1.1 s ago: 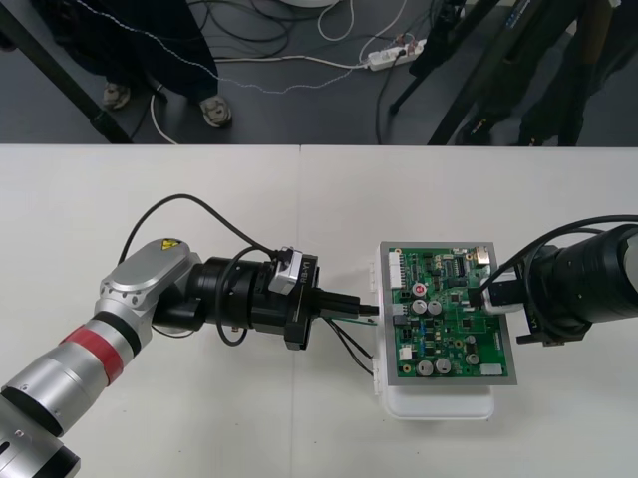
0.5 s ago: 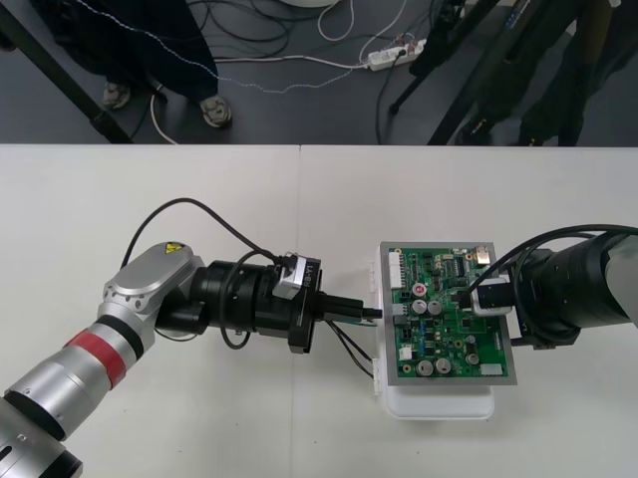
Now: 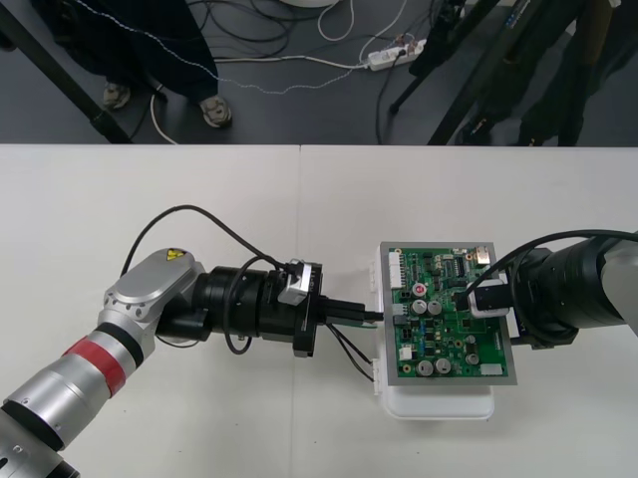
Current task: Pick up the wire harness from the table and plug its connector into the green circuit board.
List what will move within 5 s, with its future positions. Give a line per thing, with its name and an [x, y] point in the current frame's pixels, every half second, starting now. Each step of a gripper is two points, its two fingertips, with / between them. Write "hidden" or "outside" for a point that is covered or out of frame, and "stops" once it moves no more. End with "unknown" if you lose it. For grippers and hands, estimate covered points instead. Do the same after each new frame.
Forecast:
robot's left gripper: [358, 322]/[358, 321] [361, 325]/[362, 323] [364, 329]/[364, 327] [368, 327]/[368, 326] [369, 327]/[369, 326] [370, 327]/[370, 325] [370, 326]/[370, 325] [374, 325]/[374, 323] [378, 326]/[378, 324] [379, 327]/[379, 325] [381, 349]/[383, 299]

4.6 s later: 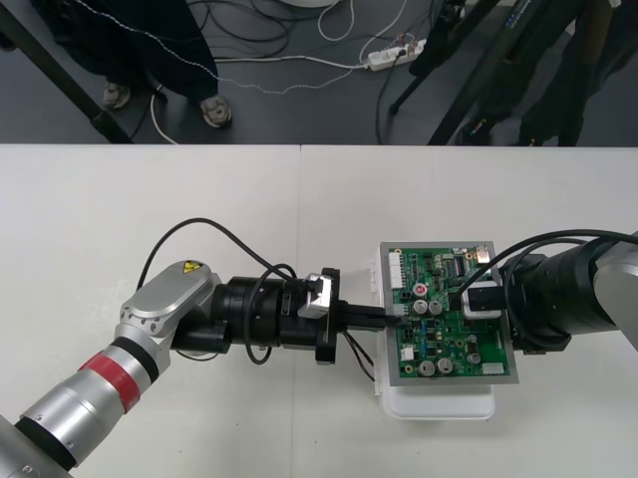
robot's left gripper: [379, 328]/[379, 325] [380, 353]/[381, 292] [336, 341]/[341, 278] [265, 289]/[269, 225] [191, 230]/[197, 160] [175, 216]/[191, 132] [191, 225]/[207, 141] [198, 242]/[216, 160] stops
robot's right gripper: [505, 337]/[495, 275] [505, 336]/[495, 274] [551, 336]/[539, 271] [568, 312]/[561, 238] [571, 296]/[559, 216] [571, 274]/[561, 190] [569, 273]/[559, 188] [564, 278]/[552, 192] stops

